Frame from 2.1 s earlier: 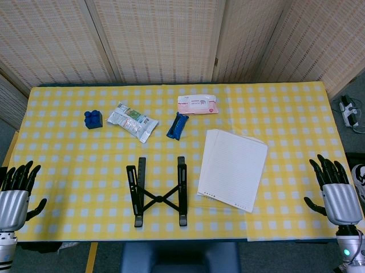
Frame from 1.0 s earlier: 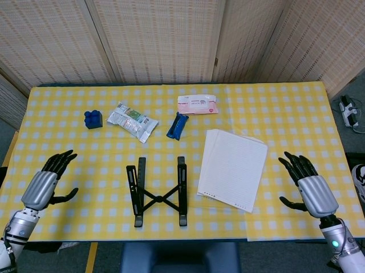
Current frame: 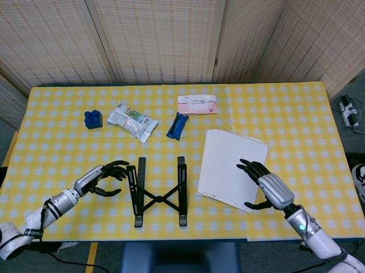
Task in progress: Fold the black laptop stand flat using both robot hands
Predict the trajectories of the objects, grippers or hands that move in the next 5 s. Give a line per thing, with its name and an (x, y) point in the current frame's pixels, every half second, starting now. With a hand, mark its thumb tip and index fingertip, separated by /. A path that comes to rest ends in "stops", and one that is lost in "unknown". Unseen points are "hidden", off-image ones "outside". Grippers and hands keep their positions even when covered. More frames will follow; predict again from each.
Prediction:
black laptop stand: (159, 192) (160, 194) (160, 196) (160, 197) (160, 197) (160, 198) (160, 198) stops
left robot hand: (120, 190)/(129, 164) (120, 197)/(131, 178) (115, 210)/(127, 195) (112, 218)/(123, 203) (111, 220)/(121, 205) (111, 220)/(121, 204) (111, 219)/(121, 204) (113, 219)/(123, 203) (113, 219)/(124, 203) (114, 220)/(125, 203) (113, 218)/(124, 200)
right robot hand: (245, 204)/(237, 165) (227, 205)/(218, 168) (208, 214)/(196, 176) (191, 228)/(174, 193) (189, 236)/(170, 204) (192, 240)/(171, 212) (193, 240)/(172, 214) (195, 237)/(175, 216) (197, 235)/(176, 217) (197, 237)/(176, 218) (199, 238)/(177, 217)

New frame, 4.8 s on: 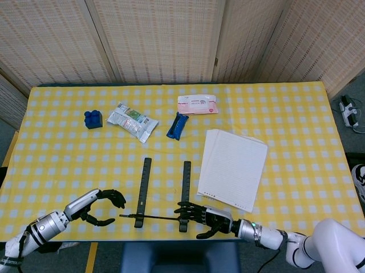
left robot hand: (115, 220)/(125, 203) (110, 216)/(122, 193) (107, 214)/(118, 189) (109, 214)/(117, 193) (120, 218)/(127, 197) (130, 221)/(137, 202) (133, 221)/(139, 204) (133, 221)/(140, 205) stops
right robot hand: (197, 237)/(176, 218) (202, 240)/(178, 215) (207, 239)/(183, 207) (208, 231)/(188, 198) (208, 227)/(190, 196) (209, 225)/(191, 195) (209, 224)/(192, 194) stops

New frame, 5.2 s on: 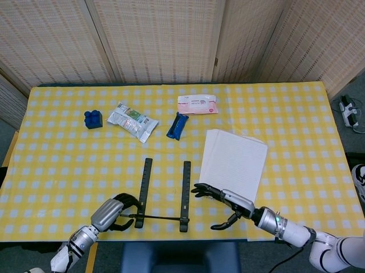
left robot hand: (133, 220)/(141, 207) (127, 220)/(137, 196) (116, 213)/(125, 188) (110, 203)/(120, 178) (107, 184)/(118, 160) (115, 176)/(130, 151) (127, 175)/(143, 151) (136, 178)/(150, 153) (137, 178)/(151, 152) stops
right robot hand: (211, 227)/(195, 196) (207, 237)/(188, 199) (183, 228)/(167, 191) (188, 184)/(185, 143) (199, 187)/(191, 151) (203, 208)/(179, 185) (200, 206)/(175, 188) (193, 204)/(171, 189) (189, 204)/(165, 188) (186, 204)/(160, 189) (182, 205)/(156, 190)

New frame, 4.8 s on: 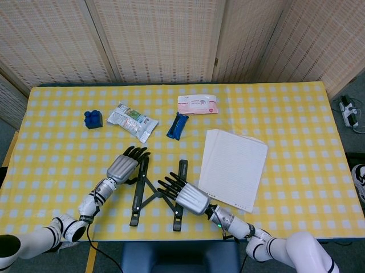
left robot hand: (137, 179)/(150, 153) (141, 181)/(153, 155) (145, 184)/(157, 158) (146, 187)/(159, 159) (143, 183)/(154, 154) (133, 179)/(142, 149) (130, 179)/(138, 148) (128, 179)/(135, 148) (127, 177)/(133, 146) (113, 170)/(117, 138) (72, 168)/(70, 135)
right robot hand: (184, 205)/(157, 189) (180, 206)/(153, 192) (174, 209)/(146, 196) (170, 211)/(142, 199) (169, 212)/(144, 201) (167, 213)/(143, 206) (166, 211)/(141, 202) (166, 209)/(142, 199) (166, 204)/(145, 194) (182, 188)/(162, 172) (249, 176)/(237, 145)

